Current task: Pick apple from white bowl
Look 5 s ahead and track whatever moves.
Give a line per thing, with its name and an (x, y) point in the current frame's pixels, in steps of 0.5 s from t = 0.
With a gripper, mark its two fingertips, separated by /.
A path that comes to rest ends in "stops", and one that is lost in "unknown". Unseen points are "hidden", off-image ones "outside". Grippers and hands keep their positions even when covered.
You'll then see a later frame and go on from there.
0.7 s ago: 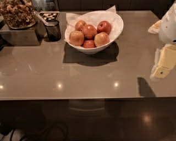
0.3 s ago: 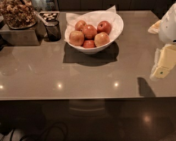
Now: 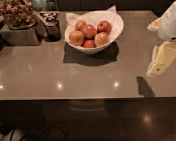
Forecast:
robot gripper: (149, 76)/(148, 28) (137, 61)/(144, 20) (129, 55)/(141, 19) (125, 55)/(138, 21) (117, 53)/(128, 22) (109, 51)/(118, 21) (107, 50)/(115, 21) (105, 48)/(112, 22) (104, 46)/(110, 25) (103, 44)/(108, 25) (101, 42)/(106, 24)

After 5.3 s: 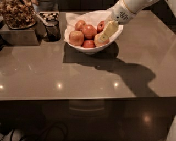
yellow-red apple: (102, 40) (102, 40) (102, 40) (102, 40) (102, 40) (102, 40) (102, 40) (103, 40) (103, 40) (103, 36) (100, 30)
robot gripper: (100, 41)/(105, 23) (101, 42)/(106, 24) (101, 43)/(107, 25) (97, 44)/(103, 26) (96, 45)/(102, 27) (96, 46)/(103, 29) (97, 47)/(105, 31) (97, 48)/(106, 33) (97, 48)/(106, 33) (95, 42)/(103, 28) (92, 37)/(99, 21)

